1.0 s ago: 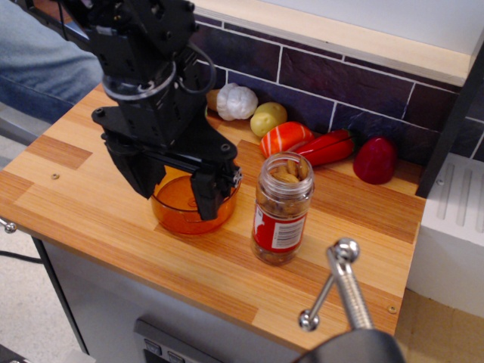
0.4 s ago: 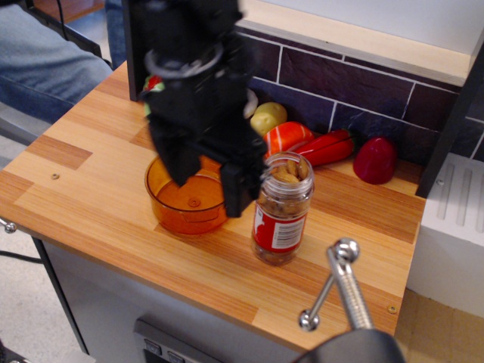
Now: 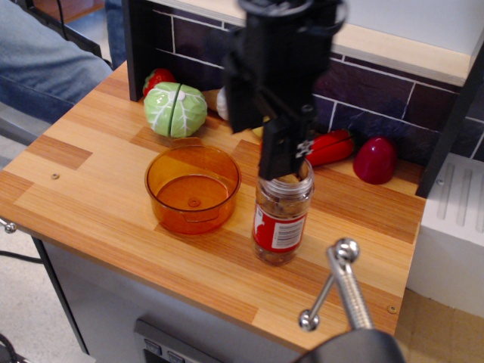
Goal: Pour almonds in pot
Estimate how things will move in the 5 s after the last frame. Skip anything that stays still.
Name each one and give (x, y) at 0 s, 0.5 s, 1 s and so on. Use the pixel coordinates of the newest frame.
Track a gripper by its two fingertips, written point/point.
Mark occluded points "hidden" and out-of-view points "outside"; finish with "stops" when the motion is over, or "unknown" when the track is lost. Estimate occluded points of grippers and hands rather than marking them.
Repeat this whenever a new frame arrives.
clear almond jar with red label: (281, 209) (281, 209) (281, 209) (280, 209) (274, 204) (268, 208) (275, 210) (289, 198) (285, 179) (274, 153) (281, 133)
black robot gripper: (236, 132)/(271, 178) (302, 132)/(317, 178) (318, 154)/(330, 197) (308, 169)/(316, 213) (286, 174)/(290, 219) (266, 194)/(262, 237) (275, 198)/(277, 240) (294, 184)/(296, 221) (289, 166)/(293, 200) (285, 142)/(289, 169) (297, 124)/(301, 149)

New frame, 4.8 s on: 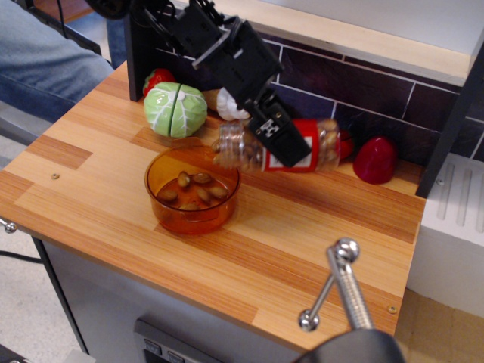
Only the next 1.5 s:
clear almond jar with red label: (278, 145) (285, 114) (282, 114) (274, 113)
black robot gripper: (292, 135)/(296, 163) (304, 107)/(309, 129) (303, 103)/(309, 128) (297, 102)/(302, 128)

